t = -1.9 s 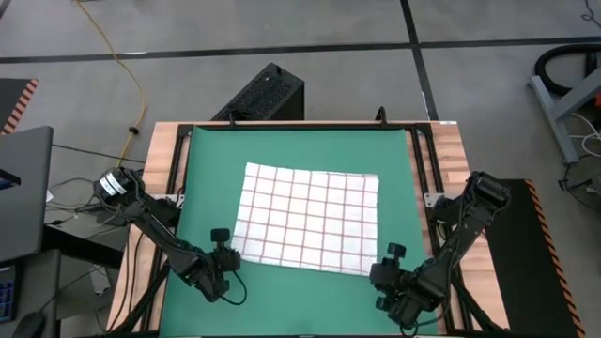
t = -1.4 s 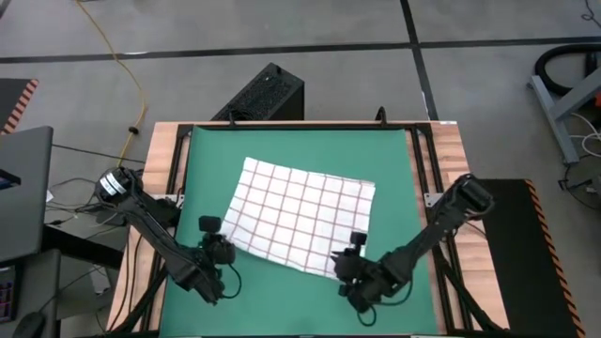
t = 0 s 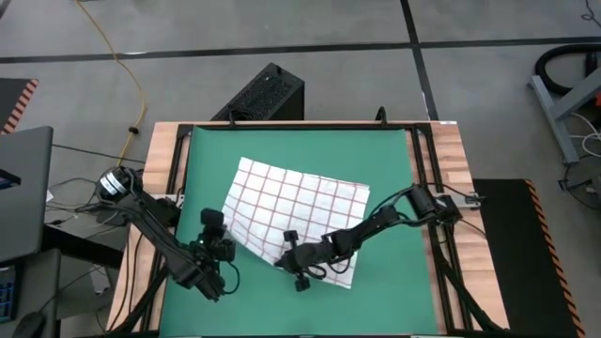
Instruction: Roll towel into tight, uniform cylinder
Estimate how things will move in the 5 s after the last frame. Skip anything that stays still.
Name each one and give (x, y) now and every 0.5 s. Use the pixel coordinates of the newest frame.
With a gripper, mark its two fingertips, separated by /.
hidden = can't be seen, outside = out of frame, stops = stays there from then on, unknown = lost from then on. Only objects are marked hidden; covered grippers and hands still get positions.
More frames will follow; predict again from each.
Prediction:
white towel with red checks: (296, 222) (296, 222) (297, 222) (301, 222) (305, 226) (309, 232) (311, 233) (309, 233) (308, 233) stops
robot's left gripper: (223, 223)/(223, 223) (224, 222)/(224, 222) (229, 222)/(229, 222) (244, 222)/(244, 222) (256, 226)/(256, 226) (269, 240)/(269, 240) (286, 263)/(286, 263) (300, 250)/(300, 250) (297, 243)/(297, 243) (302, 251)/(302, 251) (307, 251)/(307, 251)
robot's right gripper: (274, 265)/(274, 264) (272, 258)/(272, 257) (272, 258)/(272, 257) (275, 264)/(275, 263) (273, 266)/(273, 265) (309, 246)/(309, 246) (306, 246)/(306, 245) (294, 245)/(294, 244) (327, 250)/(327, 249) (316, 255)/(316, 255) (310, 251)/(310, 251)

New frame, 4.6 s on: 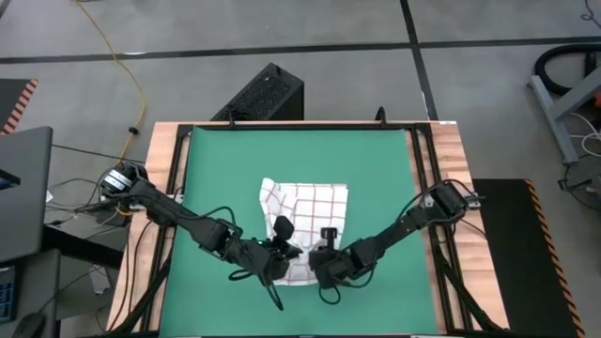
robot's left gripper: (304, 251)/(304, 251) (308, 249)/(308, 249) (320, 260)/(320, 260) (323, 275)/(323, 275) (321, 270)/(321, 270) (315, 279)/(315, 279) (314, 269)/(314, 269) (314, 258)/(314, 258) (312, 254)/(312, 254) stops
robot's right gripper: (312, 254)/(312, 254) (314, 253)/(314, 253) (335, 266)/(335, 266) (328, 265)/(328, 264) (333, 270)/(334, 268) (335, 274)/(334, 264) (324, 274)/(321, 259) (324, 273)/(320, 258) (315, 257)/(312, 242) stops

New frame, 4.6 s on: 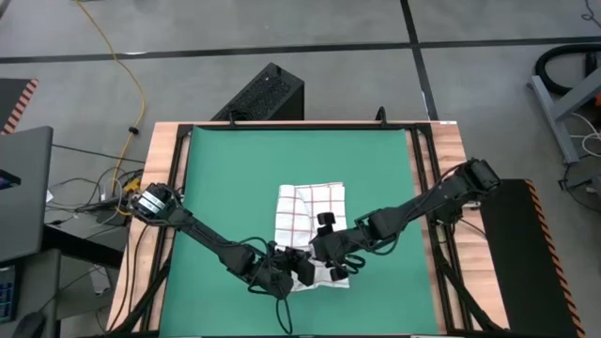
robot's left gripper: (313, 253)/(313, 253) (313, 252)/(313, 252) (313, 252)/(313, 252) (310, 250)/(310, 250) (302, 246)/(301, 246) (299, 248)/(299, 248) (299, 256)/(299, 256) stops
robot's right gripper: (311, 260)/(308, 244) (311, 257)/(309, 242) (311, 251)/(311, 250) (311, 250)/(311, 250) (312, 250)/(312, 250) (322, 261)/(322, 260) (337, 268)/(337, 266) (347, 274)/(348, 264) (352, 277)/(352, 265) (352, 276)/(350, 264) (348, 275)/(346, 266)

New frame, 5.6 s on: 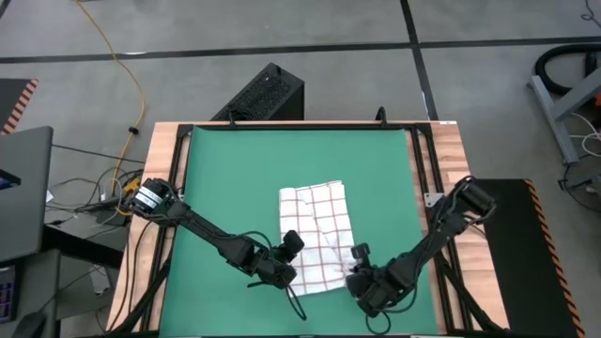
white towel with red checks: (318, 238) (318, 237) (318, 237) (318, 237) (317, 230) (314, 226) (314, 227) (314, 227) (308, 221) (303, 217) (303, 217)
robot's left gripper: (298, 254)/(298, 255) (300, 262)/(300, 262) (303, 288)/(303, 288) (302, 293)/(302, 293) (295, 274)/(295, 274) (271, 255)/(271, 255) (286, 266)/(286, 266) (289, 265)/(289, 265) (289, 276)/(289, 276) (285, 265)/(285, 265) (286, 263)/(286, 263)
robot's right gripper: (350, 273)/(350, 273) (353, 265)/(353, 264) (347, 252)/(347, 251) (342, 255)/(342, 254) (340, 256)/(341, 255) (337, 260)/(337, 259) (335, 269)/(335, 268) (339, 275)/(339, 274) (325, 255)/(325, 254) (316, 250)/(316, 249) (311, 239)/(312, 238)

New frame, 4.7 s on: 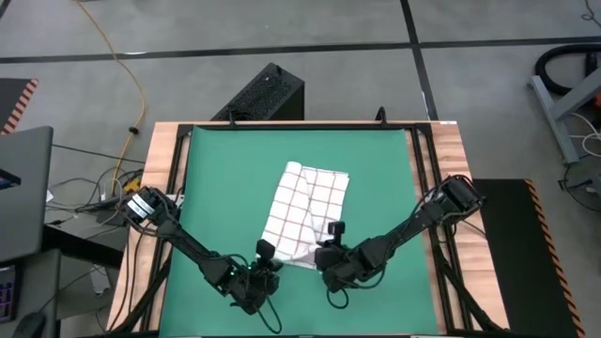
robot's left gripper: (285, 264)/(285, 264) (287, 263)/(287, 263) (287, 255)/(287, 255) (280, 254)/(280, 254) (278, 253)/(278, 253) stops
robot's right gripper: (316, 245)/(316, 244) (309, 236)/(309, 235) (314, 236)/(314, 235) (321, 250)/(321, 249) (327, 260)/(327, 259) (326, 264)/(326, 263) (329, 272)/(328, 266) (331, 279)/(330, 270) (326, 274)/(326, 265) (326, 271)/(326, 269) (324, 274)/(324, 273)

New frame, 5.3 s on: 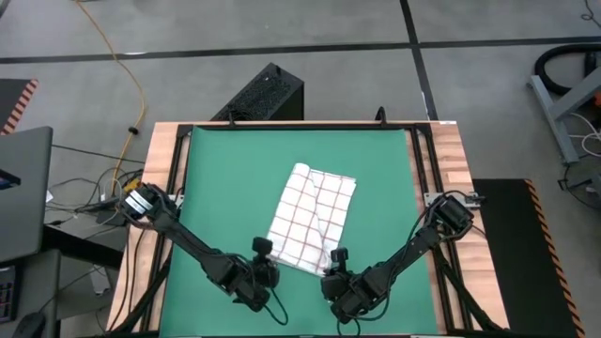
robot's left gripper: (278, 264)/(278, 264) (275, 246)/(275, 246) (270, 251)/(270, 251) (266, 255)/(266, 255) (266, 256)/(266, 256) (267, 256)/(267, 256) (267, 256)/(267, 256) (269, 256)/(269, 256) (269, 256)/(269, 256) (262, 266)/(262, 267) (267, 249)/(262, 258)

